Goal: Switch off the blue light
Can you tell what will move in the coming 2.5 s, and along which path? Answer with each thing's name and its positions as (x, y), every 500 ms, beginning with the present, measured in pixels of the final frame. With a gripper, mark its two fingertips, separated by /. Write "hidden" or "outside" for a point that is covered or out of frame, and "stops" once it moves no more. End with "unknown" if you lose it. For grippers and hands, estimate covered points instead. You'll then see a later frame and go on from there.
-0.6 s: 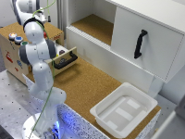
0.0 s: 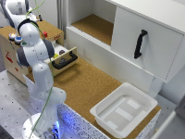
gripper: (29, 29)/(18, 30) (25, 29)/(19, 30) (21, 32)/(20, 32) (21, 33)/(21, 33) (20, 29)/(20, 29) (26, 26)/(16, 27)

